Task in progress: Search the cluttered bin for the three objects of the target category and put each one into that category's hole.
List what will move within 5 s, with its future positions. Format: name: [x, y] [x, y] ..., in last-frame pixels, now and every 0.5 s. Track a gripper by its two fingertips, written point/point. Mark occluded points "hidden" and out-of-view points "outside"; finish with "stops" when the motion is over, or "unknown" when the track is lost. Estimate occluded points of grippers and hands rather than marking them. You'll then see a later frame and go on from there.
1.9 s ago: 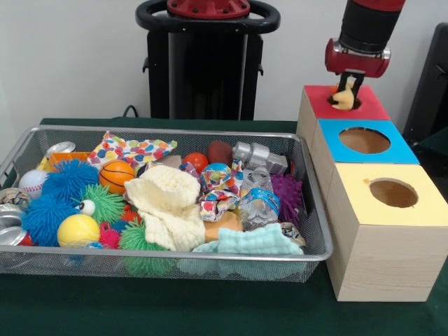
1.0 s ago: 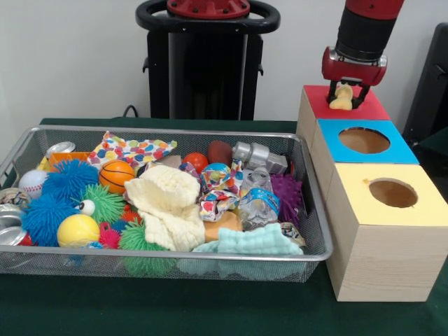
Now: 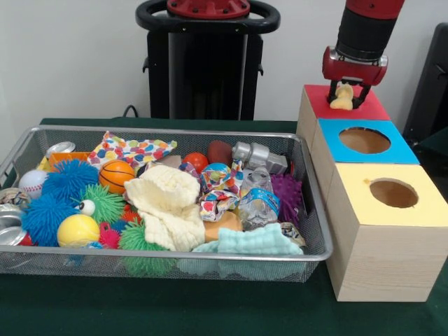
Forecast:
yellow plush duck: [342, 98] [349, 88] [349, 89] [350, 87] [354, 80] [351, 79] [348, 85] [340, 94] hidden hidden hidden
gripper: [346, 113]/[327, 110] [353, 100]/[333, 97] [352, 99]/[335, 96] [348, 90]/[347, 90] [355, 83]/[355, 83] [350, 84]/[350, 84] [349, 85]/[342, 84] [354, 83]/[348, 82] [346, 83]/[346, 83] [324, 79]/[324, 79] [264, 79]/[264, 79]

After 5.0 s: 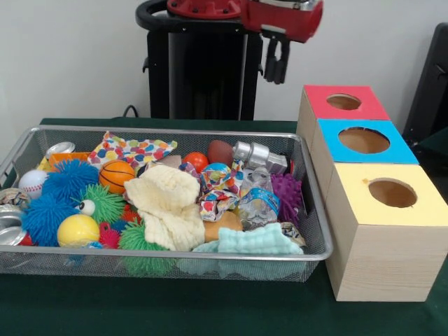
blue spiky ball: [71, 183] [71, 183] [71, 183] [71, 183] [71, 183] [71, 183] [71, 183] [71, 183] [71, 183] [71, 186] [69, 193]
gripper: [269, 79]/[269, 79] [225, 85]/[225, 85] [214, 113]/[214, 113] [187, 130]/[187, 130] [160, 123]/[160, 123] [149, 129]/[149, 129] [114, 149]/[114, 149] [66, 161]/[66, 161] [43, 186]/[43, 186] [61, 209]/[61, 209] [71, 231]/[71, 231]

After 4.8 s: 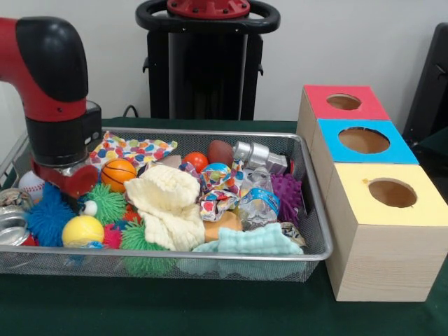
cream cloth: [167, 207] [167, 207] [170, 207] [177, 208] [180, 208] [182, 207] [185, 205] [188, 203] [198, 200] [205, 198] [208, 198]
green spiky ball with eyes: [103, 204] [105, 205] [115, 202] [125, 197] [133, 193] [138, 190] [144, 186] [152, 181] [164, 166] [155, 159] [127, 168]
small orange basketball: [118, 175] [119, 175] hidden [134, 167] [134, 165] [134, 163] [134, 159] [130, 157] [133, 172] [140, 188] [148, 197]
yellow tennis ball: [83, 234] [85, 234] [91, 233] [99, 232] [106, 230] [112, 228] [115, 227] stops
blue spiky ball: [51, 222] [53, 222] [68, 220] [84, 218] [96, 215] [105, 212] [110, 211] [114, 210] [114, 212] stops
blue spiky ball: [69, 192] [70, 194] [77, 189] [87, 186] [92, 186] [94, 186] [95, 187] [96, 188] [96, 189] stops
pink spiky ball: [111, 237] [112, 237] [118, 234] [134, 220] [146, 209] [152, 204] [159, 197] [169, 190] [182, 185] [180, 192] [166, 209]
crumpled polka-dot wrapper: [171, 175] [171, 175] [174, 174] [182, 174] hidden hidden hidden hidden hidden hidden [196, 157]
crushed clear plastic bottle: [258, 199] [258, 199] [258, 199] [259, 199] [259, 199] [260, 199] [261, 198] [263, 198] [270, 195] [280, 198] [289, 205]
gripper: [71, 223]/[71, 223] [73, 233]/[73, 233] [106, 224]/[106, 224] [143, 219]/[143, 219] [161, 206]/[161, 206] [165, 197]/[165, 197] [171, 192]/[171, 192] [184, 183]/[184, 183] [194, 176]/[194, 176] [215, 156]/[215, 156] [263, 120]/[263, 120]

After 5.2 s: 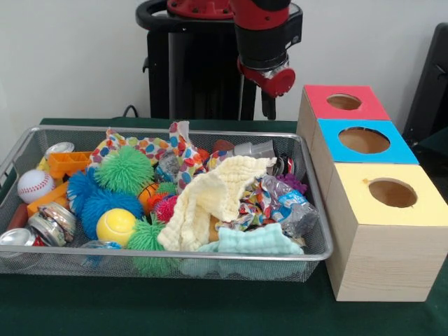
polka-dot wrapper: [131, 150] [131, 150] [131, 150] [131, 150] [132, 151] [135, 150] [140, 150] [138, 151] [117, 153] [73, 154] [57, 173]
green spiky ball with eyes: [124, 171] [124, 171] [124, 171] [124, 172] [126, 173] [128, 174] [126, 173] [125, 173] [121, 176] [115, 180] [111, 184]
blue spiky ball: [92, 191] [92, 191] [92, 191] [92, 191] [92, 191] [92, 191] [92, 191] [92, 191] [86, 195] [77, 207] [69, 216]
gripper: [265, 113]/[265, 113] [204, 138]/[204, 138] [132, 150]/[132, 150] [98, 163]/[98, 163] [109, 172]/[96, 163] [111, 172]/[97, 162] [109, 168]/[108, 167] [114, 168]/[114, 168] [94, 175]/[94, 175] [63, 191]/[63, 191] [49, 207]/[49, 207]

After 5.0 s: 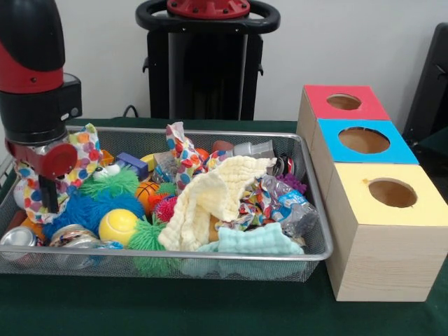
polka-dot wrapper: [57, 173] [50, 175] [55, 173] [67, 162] [59, 166] [57, 167] stops
green spiky ball with eyes: [111, 184] [111, 183] [113, 183] [113, 183] [113, 184] [113, 185] [116, 187] [117, 184] [120, 184] stops
small orange basketball: [148, 197] [148, 197] [148, 197] [148, 197] [148, 197] [148, 197] [149, 198] [153, 203] [156, 202] [163, 197] [163, 187]
crumpled polka-dot wrapper: [188, 158] [188, 158] [188, 158] [188, 158] [188, 158] [188, 158] [189, 158] [192, 162] [195, 162] [202, 164] [212, 165]
gripper: [49, 208]/[49, 208] [57, 217]/[39, 208] [63, 209]/[46, 200] [96, 156]/[76, 147] [116, 146]/[94, 138] [122, 173]/[102, 165] [142, 185]/[123, 177] [160, 206]/[140, 199] [155, 210]/[137, 201] [168, 192]/[155, 182] [207, 184]/[193, 174]

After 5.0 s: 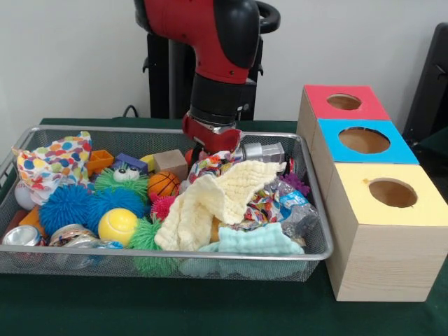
crumpled polka-dot wrapper: [212, 165] [210, 163] [210, 158] [206, 155] [199, 155] [197, 155] [197, 155] [197, 155] [197, 156] [196, 160] [195, 168]
gripper: [205, 185]/[191, 175] [201, 181]/[192, 170] [205, 171]/[197, 161] [201, 139]/[191, 127] [144, 124]/[135, 109] [107, 142]/[97, 128] [121, 173]/[108, 158] [160, 200]/[143, 185] [183, 205]/[164, 190] [187, 214]/[169, 200] [189, 227]/[181, 222]

